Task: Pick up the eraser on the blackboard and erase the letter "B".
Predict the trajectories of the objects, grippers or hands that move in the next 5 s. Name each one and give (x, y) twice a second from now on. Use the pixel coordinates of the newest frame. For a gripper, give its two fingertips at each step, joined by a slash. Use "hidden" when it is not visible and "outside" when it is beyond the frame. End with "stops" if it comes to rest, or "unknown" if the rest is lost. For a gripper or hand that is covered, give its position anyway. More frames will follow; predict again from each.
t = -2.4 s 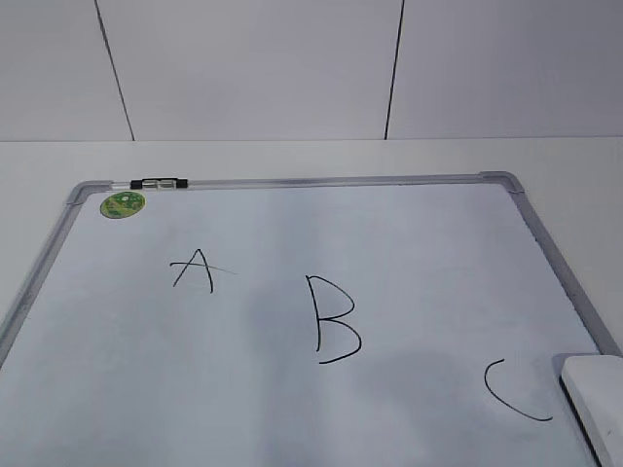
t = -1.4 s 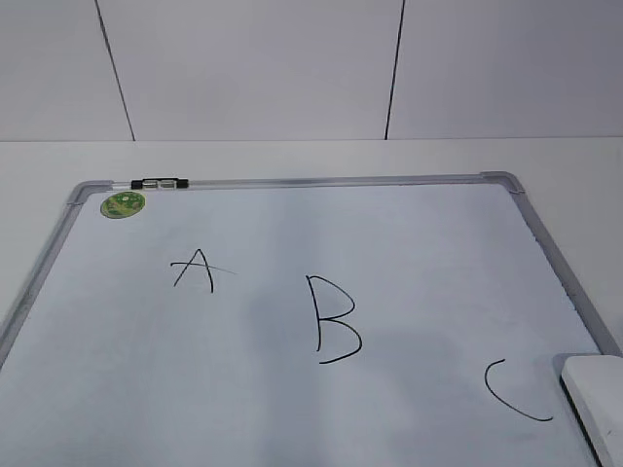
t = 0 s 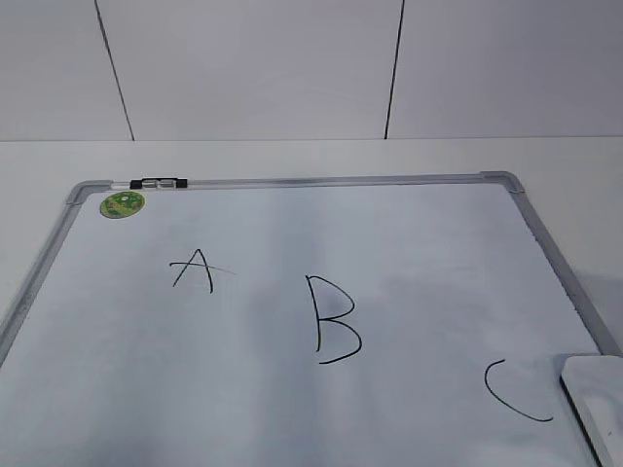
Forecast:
robot's left gripper: outside outside outside/(14, 208) (38, 233)/(63, 233) (60, 244)/(83, 244) (72, 251)/(94, 252) (76, 253)/(93, 253) (77, 257)/(88, 258) stops
robot's right gripper: outside outside outside outside outside outside outside outside outside outside (616, 428)/outside

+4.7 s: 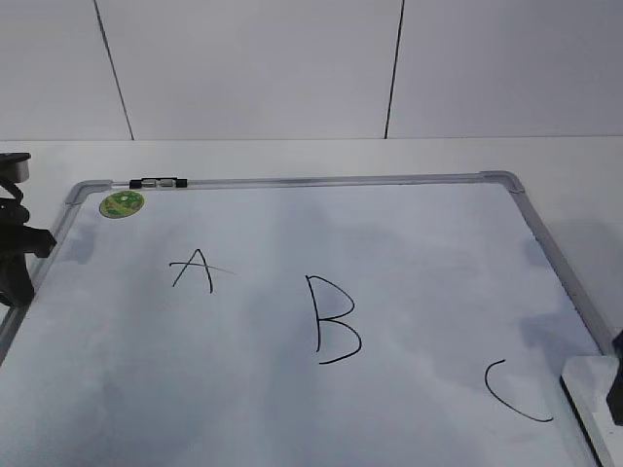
white eraser: (619, 420) (619, 420) (619, 420) (619, 420) (620, 420) (621, 420) (620, 397) (619, 360) (574, 254) (470, 263) (371, 305)
robot's right gripper: outside (611, 428)/outside (599, 426)/outside (597, 441)/outside (597, 441)/outside (603, 441)/outside (609, 442)/outside (608, 387)/outside (547, 237)/(608, 240) (427, 229)/(476, 224) (337, 293)/(383, 276)

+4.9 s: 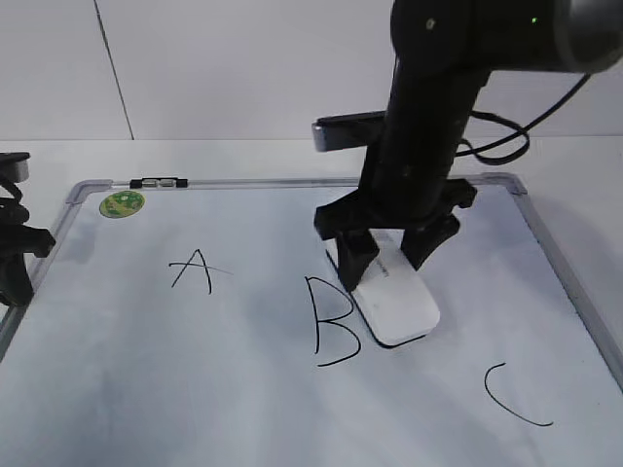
white eraser: (384, 288) (332, 359) (329, 362) (350, 330) (372, 299) (392, 274) (365, 272) (288, 303) (300, 291) (345, 265) (363, 274)
robot's right gripper: (354, 276)/(400, 262) (292, 367)/(339, 339) (295, 373)/(340, 344) (302, 371)/(346, 340) (329, 325)/(373, 308) (371, 276)/(412, 264) (339, 283)/(377, 264) (256, 318)/(296, 291) (252, 320)/(292, 294) (349, 256)/(387, 243) (358, 234)/(397, 222)

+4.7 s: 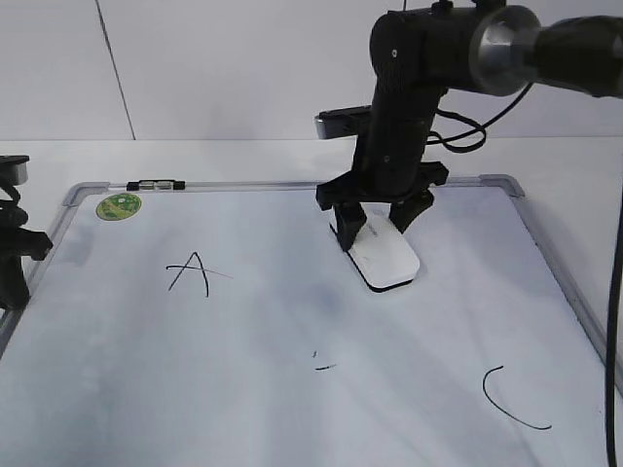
white eraser: (376, 248) (354, 294) (332, 341) (316, 380) (317, 382) (332, 364) (370, 324) (414, 280) (332, 337) (282, 380) (296, 346)
robot's right gripper: (355, 247)/(393, 236) (336, 201)/(378, 187) (276, 309)/(321, 278) (275, 385)/(316, 344) (285, 399)/(325, 357) (296, 384)/(337, 348) (388, 289)/(427, 268) (396, 282)/(434, 262) (302, 338)/(339, 304) (235, 411)/(272, 359) (239, 391)/(275, 342)

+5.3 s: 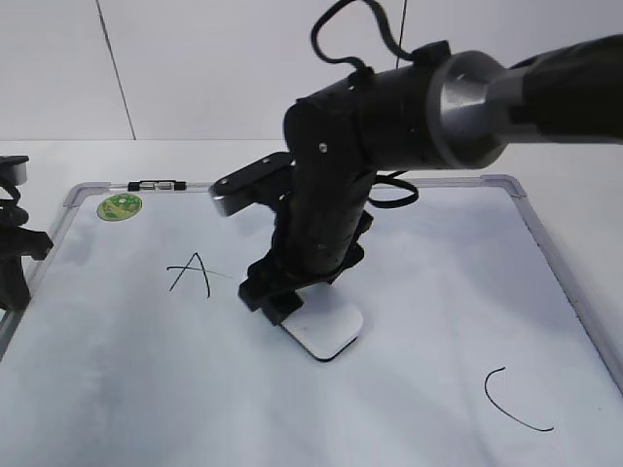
white eraser: (312, 313) (381, 264) (444, 248) (506, 240) (566, 219) (585, 250) (557, 275) stops
robot's right gripper: (280, 318)/(316, 287) (369, 260)/(407, 247) (427, 263)/(467, 248) (473, 237)/(518, 224) (551, 198)/(607, 191) (549, 235)/(605, 231) (525, 265)/(576, 262) (531, 267)/(581, 262) stops

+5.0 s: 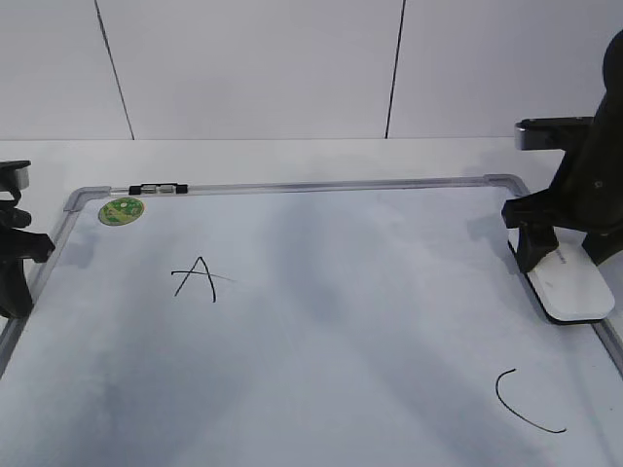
robot's left gripper: (80, 271)/(85, 271) (81, 271)/(85, 271) (81, 271)/(86, 271) (82, 271)/(87, 271) (80, 271)/(90, 271) (75, 250)/(97, 249) (63, 203)/(85, 202) outside/(2, 170) outside outside outside
robot's right gripper: (530, 264)/(581, 261) (526, 263)/(584, 260) (536, 252)/(596, 247) (529, 223)/(589, 223) (531, 224)/(591, 222) (531, 225)/(591, 222) (524, 222)/(584, 223) (584, 258)/outside outside outside outside

